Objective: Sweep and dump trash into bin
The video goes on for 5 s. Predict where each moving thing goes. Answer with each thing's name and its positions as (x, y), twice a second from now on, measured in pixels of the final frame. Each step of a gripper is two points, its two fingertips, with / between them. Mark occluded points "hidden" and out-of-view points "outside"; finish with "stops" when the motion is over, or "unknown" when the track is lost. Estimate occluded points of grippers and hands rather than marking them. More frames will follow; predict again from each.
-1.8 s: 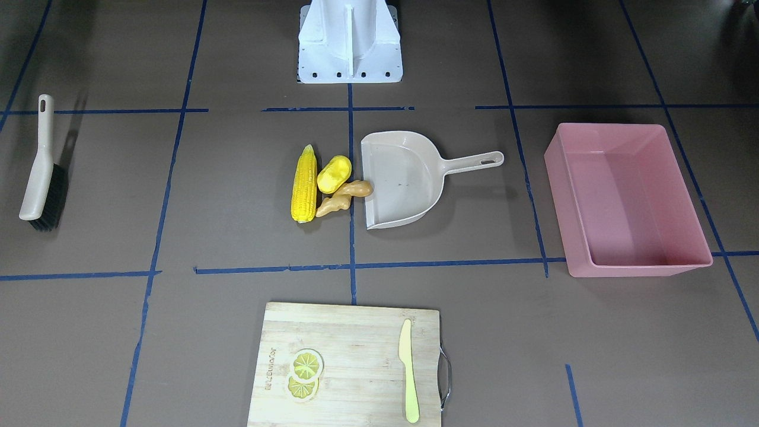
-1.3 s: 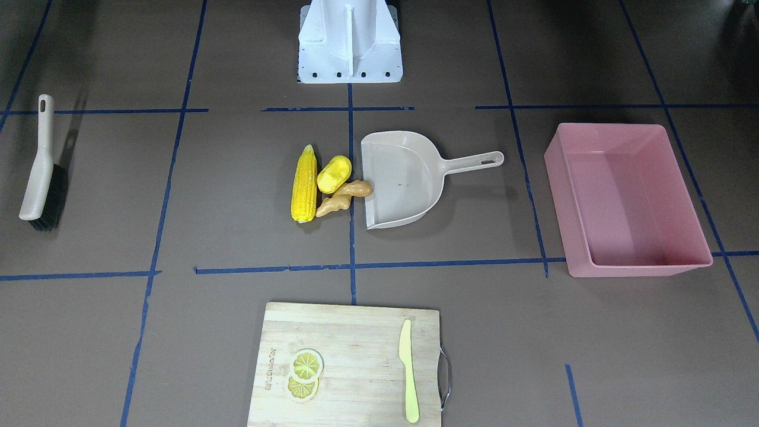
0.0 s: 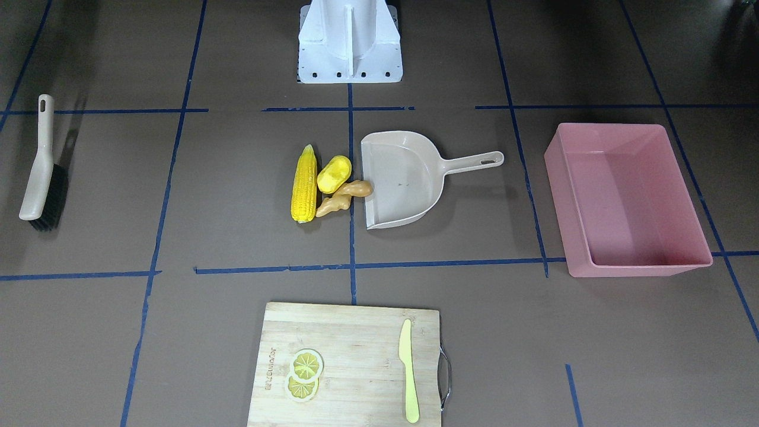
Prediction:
white hand brush with black bristles: (44, 178) (44, 178) (44, 178) (44, 178) (44, 178) (46, 177) (69, 177) (101, 178) (132, 177) (164, 175) (196, 172)
robot's left gripper: outside (704, 156)/(659, 135) (584, 157)/(548, 123) (532, 157)/(503, 121) (513, 155)/(488, 118) (507, 162)/(482, 127) (491, 160)/(477, 123) (476, 173)/(470, 136) (473, 177)/(467, 140) (475, 179)/(469, 143) (475, 181)/(470, 147)
robot's right gripper: outside (15, 156)/outside (52, 133)/(10, 140) (60, 121)/(21, 126) (70, 122)/(30, 128) (66, 127)/(45, 131) (73, 125)/(61, 127) (105, 130)/(94, 134) (146, 129)/(135, 133) (179, 126)/(168, 131) (205, 127)/(194, 131)

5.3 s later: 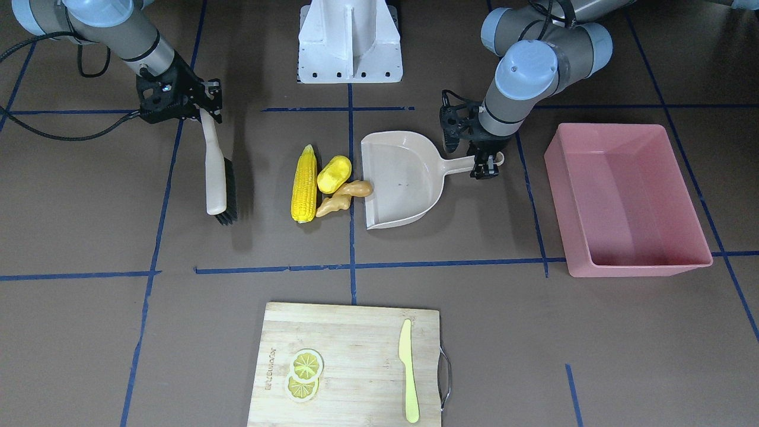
white hand brush with black bristles: (217, 171) (233, 169) (248, 167) (262, 163) (273, 158) (284, 159) (296, 158) (309, 156) (322, 156) (324, 159) (317, 164)
white dustpan: (410, 177) (412, 180) (414, 184) (415, 186) (412, 187) (408, 190) (400, 188) (390, 188) (380, 191) (373, 195) (367, 199)
yellow corn cob: (305, 186) (305, 186) (305, 186) (305, 186) (306, 186) (311, 186) (320, 188) (332, 189) (346, 189) (348, 191) (342, 195)
yellow oval potato: (334, 174) (334, 174) (334, 174) (334, 174) (335, 174) (338, 173) (345, 165) (355, 161) (366, 164) (366, 167) (359, 170)
tan ginger root: (344, 197) (344, 200) (345, 203) (344, 204) (343, 204) (345, 205) (346, 207) (354, 212) (367, 217) (369, 221) (365, 224)
robot's left gripper: (475, 176)/(471, 155) (476, 175)/(474, 162) (481, 181)/(479, 169) (480, 181)/(478, 168) (479, 181)/(476, 168) (476, 184)/(473, 171) (464, 181)/(462, 168) (446, 184)/(443, 172) (443, 185)/(440, 173) (434, 186)/(432, 174) (429, 188)/(425, 176)
robot's right gripper: (224, 121)/(213, 124) (244, 118)/(233, 120) (252, 116)/(241, 119) (270, 109)/(259, 111) (279, 102)/(268, 104) (288, 104)/(277, 106) (303, 104)/(292, 107) (318, 104)/(307, 107) (328, 103)/(317, 107) (329, 106)/(318, 109) (322, 112)/(310, 115)

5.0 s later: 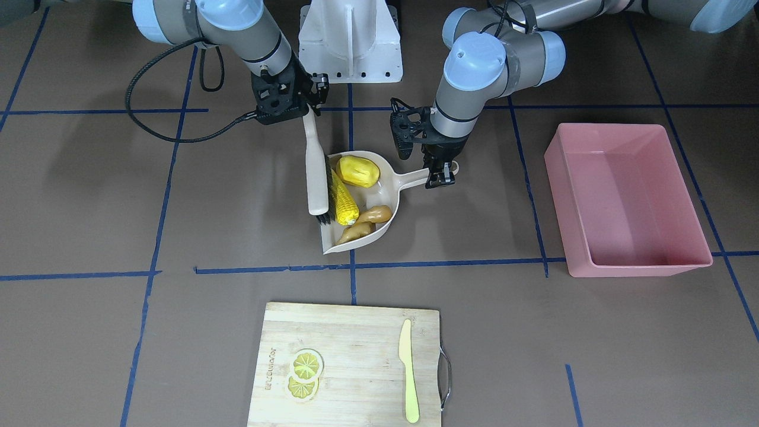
white hand brush with black bristles: (317, 165) (264, 176) (211, 187) (158, 198) (129, 199) (102, 199) (85, 199) stops
white dustpan: (366, 199) (377, 204) (387, 209) (398, 213) (487, 204) (582, 195) (651, 190) (677, 195) (700, 198) (700, 190) (683, 183)
yellow corn cob: (342, 196) (348, 199) (355, 203) (362, 206) (451, 198) (546, 188) (615, 185) (642, 190) (659, 195) (614, 195) (579, 195)
yellow oval potato: (358, 171) (367, 174) (375, 177) (384, 180) (468, 172) (559, 162) (627, 160) (660, 167) (679, 172) (624, 161) (580, 152)
tan ginger root: (364, 224) (379, 230) (393, 236) (408, 243) (502, 232) (602, 221) (673, 215) (700, 218) (715, 220) (667, 216) (629, 212)
robot's left gripper: (428, 189)/(424, 176) (420, 196)/(416, 184) (422, 196)/(417, 184) (463, 194)/(457, 181) (560, 192)/(550, 178) (664, 167)/(652, 154) (739, 163)/(726, 151) outside outside outside outside
robot's right gripper: (321, 113)/(309, 116) (317, 114)/(305, 117) (276, 111)/(263, 113) (201, 131)/(188, 131) (151, 137)/(138, 136) (133, 140)/(120, 138) stops

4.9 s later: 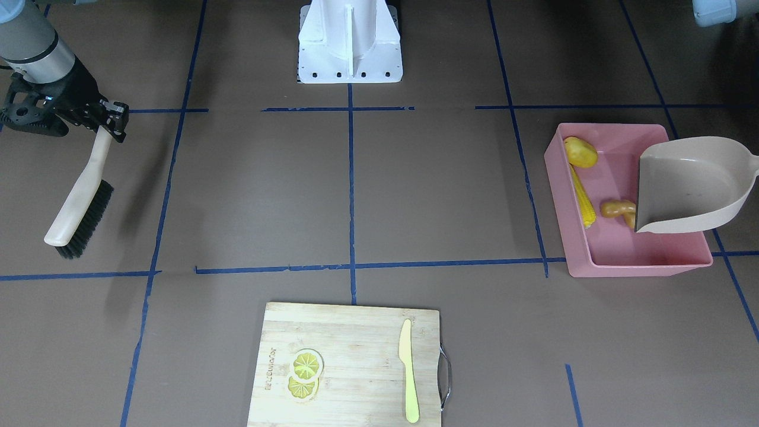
white hand brush with black bristles: (85, 199) (84, 200) (84, 200) (85, 201) (90, 203) (93, 204) (95, 204) (91, 201) (88, 198) (85, 195) (65, 189)
white dustpan: (700, 184) (612, 179) (525, 174) (463, 173) (428, 178) (410, 181) stops
robot's left gripper: outside outside (651, 172)/(644, 158) (525, 171)/(522, 157) (488, 173)/(485, 160) (473, 173)/(471, 160) (474, 176)/(472, 163) (476, 177)/(473, 160) (494, 188)/(485, 150) (601, 207)/(575, 169) (693, 209)/(653, 173)
robot's right gripper: (128, 141)/(115, 139) (128, 141)/(115, 139) (127, 142)/(114, 140) (124, 144)/(111, 142) (129, 146)/(117, 144) (133, 146)/(120, 145) (134, 146)/(121, 145) (135, 146)/(122, 145) (134, 146)/(122, 145) (117, 140)/(104, 139) (81, 133)/(69, 133)

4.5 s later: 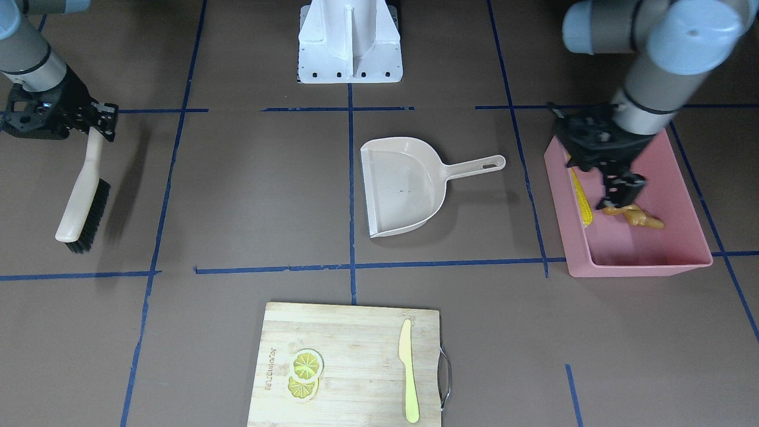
white hand brush with black bristles: (85, 196) (65, 189) (45, 183) stops
robot's left gripper: (597, 207)/(571, 168) (691, 209)/(651, 173) (720, 203)/(675, 168) (721, 202)/(676, 167) (715, 200)/(672, 165) (716, 202)/(672, 167) outside/(723, 179) outside outside outside outside
robot's right gripper: (118, 140)/(105, 140) (82, 133)/(70, 133) (66, 131)/(55, 132) (66, 132)/(54, 132) (71, 135)/(48, 135) (56, 129)/(17, 131) (21, 148)/outside outside outside stops

